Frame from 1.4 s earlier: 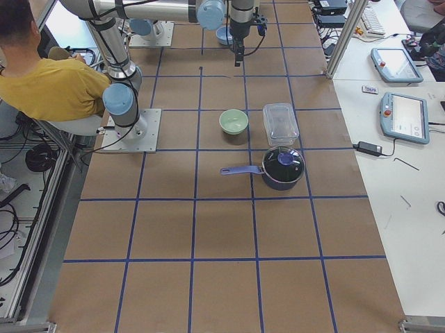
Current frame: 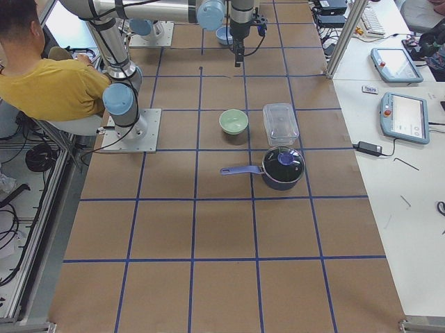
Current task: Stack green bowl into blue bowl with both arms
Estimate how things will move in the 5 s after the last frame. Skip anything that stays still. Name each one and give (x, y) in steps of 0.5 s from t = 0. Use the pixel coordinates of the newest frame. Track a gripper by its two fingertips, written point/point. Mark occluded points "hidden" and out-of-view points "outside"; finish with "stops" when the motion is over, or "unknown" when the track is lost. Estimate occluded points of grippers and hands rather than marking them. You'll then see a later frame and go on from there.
blue bowl: (226, 35) (226, 35) (226, 35) (226, 35) hidden hidden (226, 35) (234, 36) (243, 49) (250, 63) (252, 68)
left gripper: (238, 67)/(239, 63) (237, 68)/(239, 64) (237, 69)/(239, 66) (236, 71)/(238, 67) (231, 81)/(235, 77) (236, 95)/(240, 91) (235, 106)/(239, 102) (231, 114)/(235, 110) (230, 118)/(234, 114) stops
right gripper: outside outside outside outside outside (228, 24)/(229, 22) (227, 29)/(228, 26) (232, 31)/(233, 29) (239, 43)/(240, 41) (244, 56)/(246, 54) (247, 58)/(249, 54)

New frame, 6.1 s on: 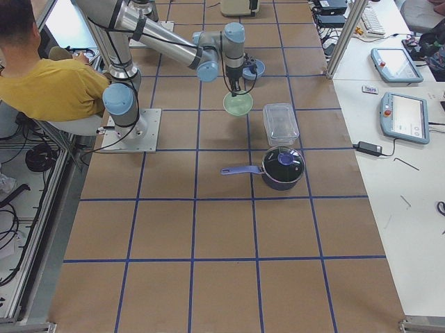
green bowl: (238, 103) (241, 85) (245, 67) (248, 61) (250, 59) (250, 61) (251, 64) stops
left gripper: (234, 96)/(235, 94) (240, 79)/(241, 76) (247, 61)/(248, 58) (250, 55)/(251, 52) (252, 54)/(253, 51) (254, 55)/(255, 52) (256, 56)/(257, 53) (258, 57)/(259, 54) (256, 62)/(257, 58) (247, 63)/(249, 59) (239, 65)/(240, 60)

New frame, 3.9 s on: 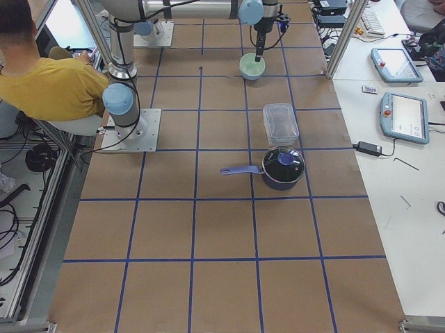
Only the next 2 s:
left gripper: (257, 62)/(259, 58) (249, 63)/(250, 59) (241, 64)/(242, 60) (235, 65)/(237, 61) (234, 64)/(235, 60)

